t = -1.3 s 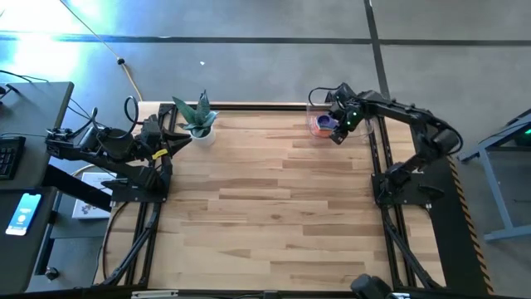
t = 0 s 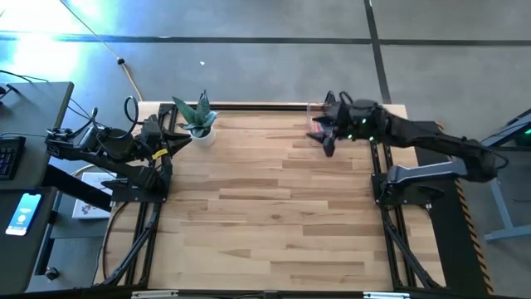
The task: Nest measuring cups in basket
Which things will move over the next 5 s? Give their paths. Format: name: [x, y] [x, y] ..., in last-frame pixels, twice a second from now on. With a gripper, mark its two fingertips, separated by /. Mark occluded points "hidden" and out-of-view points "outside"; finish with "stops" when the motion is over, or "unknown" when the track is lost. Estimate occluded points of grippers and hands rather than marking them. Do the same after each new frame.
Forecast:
robot's left gripper: [192, 137]/[193, 139] [192, 137]/[193, 139] [192, 137]/[193, 139] [192, 137]/[193, 139] [192, 137]/[193, 139] [192, 137]/[193, 139] [192, 137]/[193, 139] [192, 140]/[192, 142] [202, 168]/[202, 171] [206, 176]/[205, 178] [208, 179]/[208, 181]
robot's right gripper: [307, 132]/[312, 120] [304, 150]/[307, 138] [325, 159]/[327, 146] [330, 166]/[331, 153] stops

